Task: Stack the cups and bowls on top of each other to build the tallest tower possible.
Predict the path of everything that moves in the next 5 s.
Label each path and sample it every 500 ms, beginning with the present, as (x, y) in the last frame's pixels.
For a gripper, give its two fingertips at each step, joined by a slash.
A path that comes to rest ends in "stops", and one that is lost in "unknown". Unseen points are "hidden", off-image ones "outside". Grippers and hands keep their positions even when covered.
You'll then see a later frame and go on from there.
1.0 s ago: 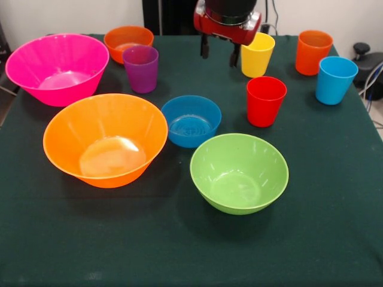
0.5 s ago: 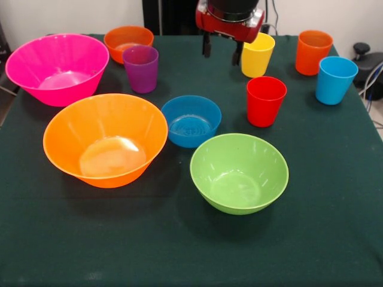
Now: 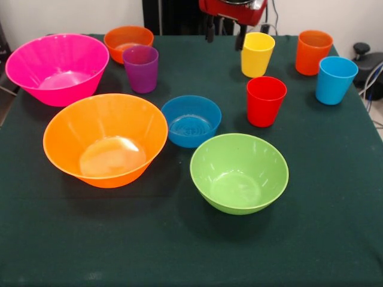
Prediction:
robot gripper: (209, 41)/(238, 50) (211, 39)/(240, 47) (210, 56)/(238, 64) (209, 65)/(238, 74) (210, 70)/(240, 78) (211, 72)/(241, 80) (210, 80)/(241, 89) (209, 90)/(241, 99) (209, 91)/(241, 101) (208, 96)/(241, 105) (207, 106)/(241, 116)

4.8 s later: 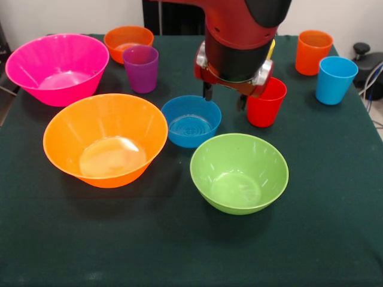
robot gripper: (207, 100)/(241, 110) (208, 115)/(242, 126) (212, 133)/(246, 145) (215, 142)/(249, 153) (214, 143)/(249, 155) (212, 145)/(247, 157) (203, 152)/(237, 165) (193, 155)/(226, 168) (188, 156)/(221, 169) (184, 162)/(217, 176) (180, 172)/(214, 186)

